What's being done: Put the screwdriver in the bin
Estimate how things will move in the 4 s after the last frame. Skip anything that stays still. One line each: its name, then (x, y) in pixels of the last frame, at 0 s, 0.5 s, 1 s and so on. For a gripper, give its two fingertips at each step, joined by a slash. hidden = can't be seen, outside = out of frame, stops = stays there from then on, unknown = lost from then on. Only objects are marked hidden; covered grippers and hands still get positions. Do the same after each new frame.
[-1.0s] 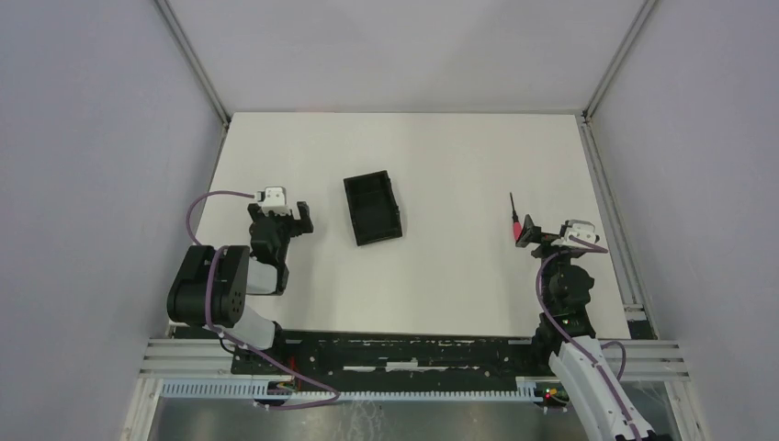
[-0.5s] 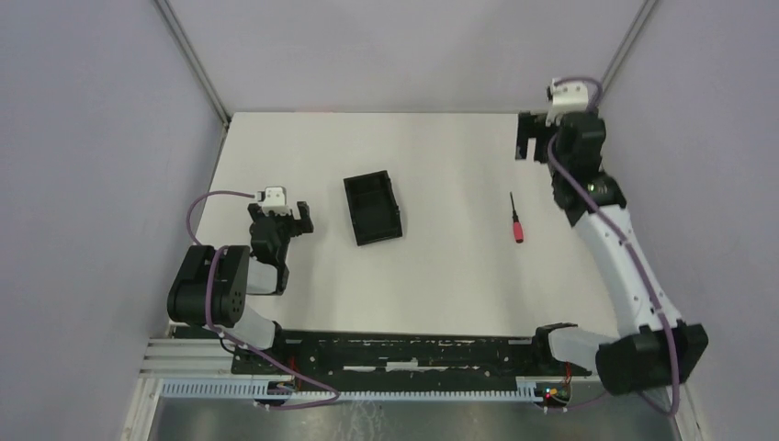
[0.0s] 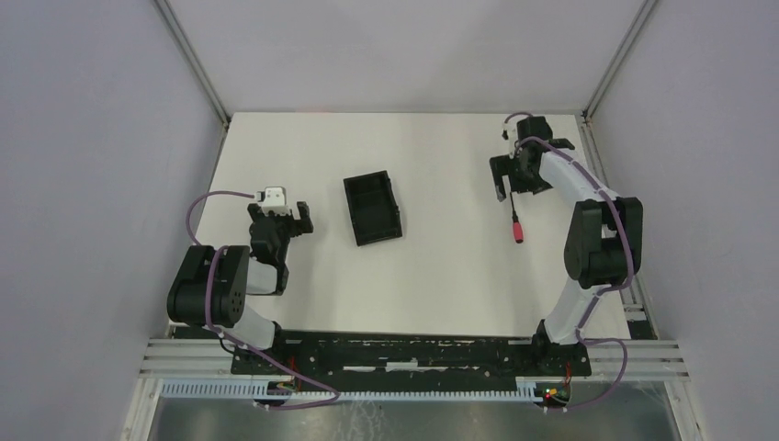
red-handled screwdriver: (515, 218) (515, 218) (514, 197) (447, 185) (371, 194) (375, 210) stops
robot's right gripper: (500, 196)/(531, 191) (513, 224)/(514, 224) (519, 200)/(519, 200) (441, 184)/(441, 184) (372, 201)/(372, 201) (368, 213)/(383, 201) (363, 177)/(392, 156) (477, 202)/(511, 193) unknown

